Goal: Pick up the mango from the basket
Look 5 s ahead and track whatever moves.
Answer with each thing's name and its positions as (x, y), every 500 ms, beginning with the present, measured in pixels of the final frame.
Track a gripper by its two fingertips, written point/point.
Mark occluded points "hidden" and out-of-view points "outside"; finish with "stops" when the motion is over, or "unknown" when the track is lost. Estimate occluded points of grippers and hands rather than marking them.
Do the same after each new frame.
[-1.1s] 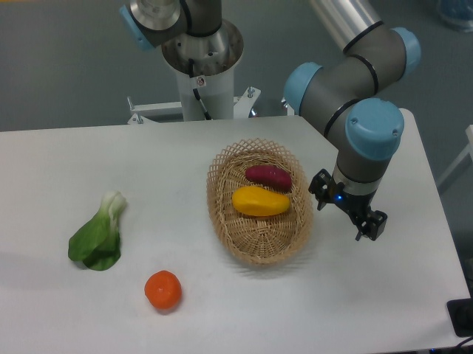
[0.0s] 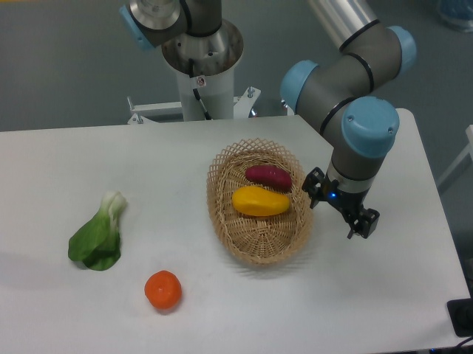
yellow mango: (260, 201) (260, 201) (260, 201) (260, 201) (260, 201) (260, 201) (257, 206) (259, 212) (272, 221) (289, 225) (305, 230)
gripper: (350, 235)/(315, 207) (330, 221)/(298, 194) (302, 208)/(277, 179) (289, 207)/(265, 179) (285, 210)/(262, 183) (282, 211)/(259, 184) (278, 209)/(264, 194) (275, 209)/(271, 205) (289, 217)/(283, 212) (314, 223)/(307, 217) (332, 231)/(323, 224)

